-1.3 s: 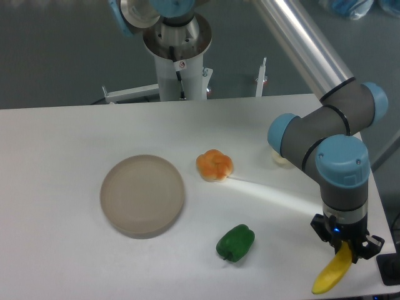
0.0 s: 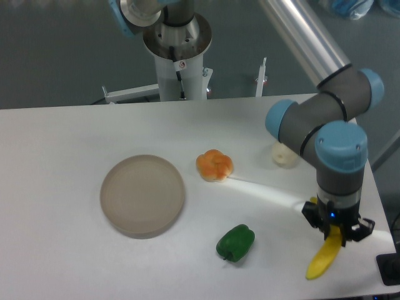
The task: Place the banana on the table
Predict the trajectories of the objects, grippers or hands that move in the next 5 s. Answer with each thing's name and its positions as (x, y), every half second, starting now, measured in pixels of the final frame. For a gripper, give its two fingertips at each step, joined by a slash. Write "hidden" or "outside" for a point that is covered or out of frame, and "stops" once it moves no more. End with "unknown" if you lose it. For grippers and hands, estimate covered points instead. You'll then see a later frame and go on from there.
yellow banana: (329, 241) (309, 223) (290, 205) (271, 187) (260, 185) (256, 186) stops
gripper: (343, 248)/(327, 242) (325, 200)/(311, 194) (291, 190)/(279, 184) (283, 191)/(271, 186) (270, 187)/(258, 183) (267, 188)/(255, 184) (266, 190)/(254, 186) (265, 191)/(253, 186) (271, 193)/(253, 186) (295, 201)/(261, 191) (310, 212)/(273, 201)

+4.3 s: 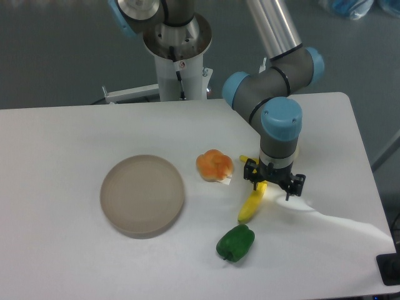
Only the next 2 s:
gripper: (288, 197)/(256, 187) (306, 209)/(270, 199) (315, 212)/(277, 201) (321, 211)/(283, 198) (330, 210)/(292, 197)

